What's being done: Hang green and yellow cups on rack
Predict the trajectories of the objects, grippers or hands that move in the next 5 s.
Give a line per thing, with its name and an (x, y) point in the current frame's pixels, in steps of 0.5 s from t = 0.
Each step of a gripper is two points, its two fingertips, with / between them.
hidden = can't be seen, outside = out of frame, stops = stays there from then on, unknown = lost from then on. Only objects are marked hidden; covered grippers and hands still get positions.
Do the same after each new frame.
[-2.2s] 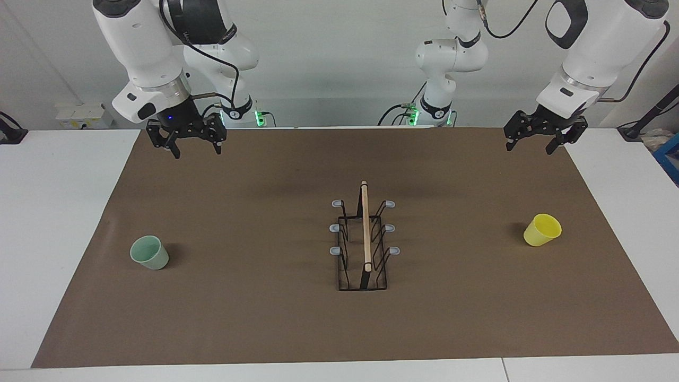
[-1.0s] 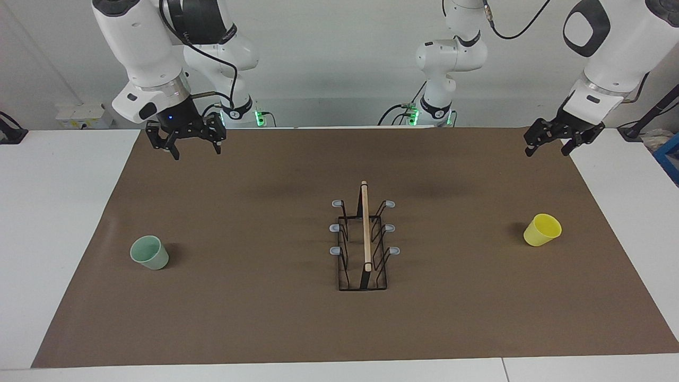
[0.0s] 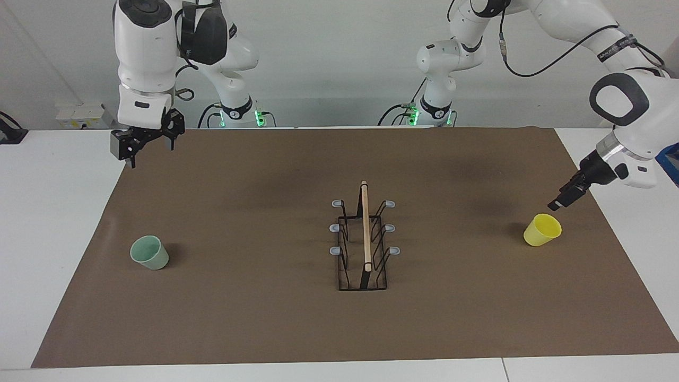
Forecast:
yellow cup: (542, 230) (542, 230) (542, 230) (542, 230) (542, 230) (540, 232) (532, 239) (525, 241) (520, 239) (505, 231) (472, 227)
robot's left gripper: (553, 207)/(564, 192) (577, 239)/(573, 216) (589, 247)/(576, 223) (577, 241)/(558, 217) (562, 240)/(540, 218) (549, 248)/(527, 225) (538, 256)/(522, 239) (529, 260)/(516, 243) (526, 257)/(521, 241) (505, 246)/(512, 232) (460, 240)/(475, 226)
robot's right gripper: (132, 164)/(168, 149) (129, 167)/(159, 147) (136, 203)/(141, 176) (172, 247)/(167, 220) (186, 263)/(184, 238) (175, 269)/(173, 246) (165, 274)/(160, 251) (161, 274)/(155, 251) (154, 276)/(146, 254) (149, 273)/(144, 258) (153, 274)/(148, 259)

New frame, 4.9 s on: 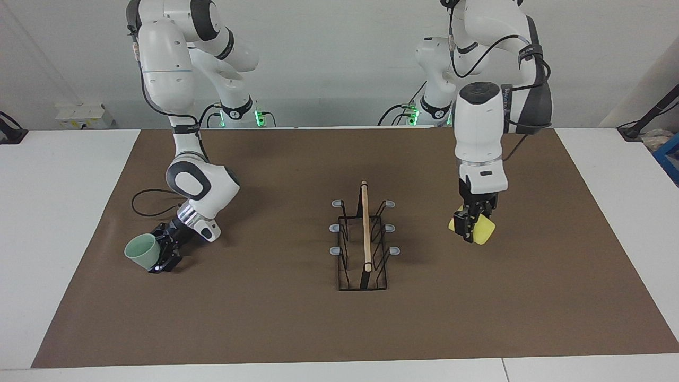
green cup: (144, 250) (144, 248) (148, 240) (166, 224) (198, 202) (219, 199) (231, 192) (221, 181) (217, 175) (240, 156) (258, 158)
yellow cup: (472, 227) (446, 217) (407, 203) (397, 203) (386, 209) stops
robot's left gripper: (471, 242)/(485, 228) (428, 229)/(445, 217) (398, 216)/(417, 207) (386, 210)/(407, 202) (388, 208)/(416, 196) (436, 217)/(465, 205) (479, 218)/(511, 211) (516, 194)/(551, 194) (534, 158)/(571, 161) (526, 141)/(564, 145) (519, 138)/(556, 142)
robot's right gripper: (150, 273)/(145, 258) (160, 272)/(157, 258) (156, 262)/(160, 249) (182, 247)/(191, 233) (199, 221)/(214, 205) (222, 220)/(240, 204) (237, 213)/(253, 194) (220, 199)/(236, 177) (231, 189)/(245, 165) (250, 169)/(264, 145) (285, 181)/(299, 159)

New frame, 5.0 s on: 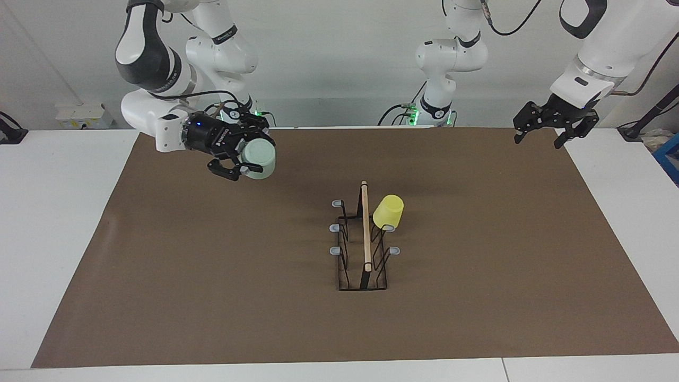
green cup: (258, 158) (311, 185) (332, 197) (338, 200) (345, 201) (343, 205) (339, 212) stops
robot's right gripper: (285, 181)/(298, 159) (317, 194)/(330, 173) (337, 204)/(349, 185) (343, 208)/(354, 189) (351, 208)/(362, 190) (348, 214)/(359, 195) (343, 217)/(359, 190) (337, 211)/(357, 186) (318, 186)/(339, 163) (277, 190)/(292, 166) (224, 180)/(238, 152)

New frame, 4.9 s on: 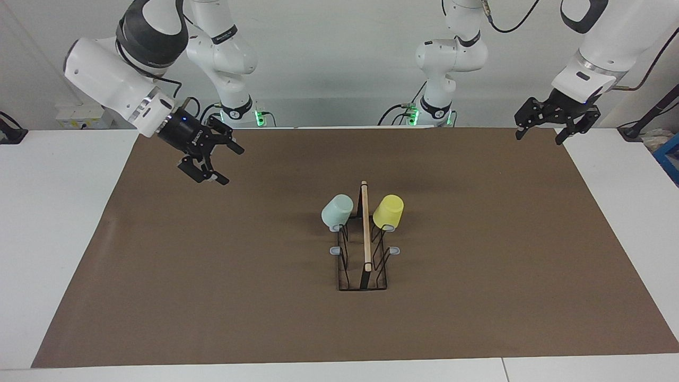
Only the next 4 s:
robot's right gripper: (229, 182)/(242, 154) (195, 168)/(212, 139) (182, 158)/(211, 136) (184, 151)/(217, 136) (178, 150)/(213, 141) (164, 159)/(200, 154) (160, 162)/(196, 159) (161, 161)/(198, 159) (165, 163)/(202, 160)

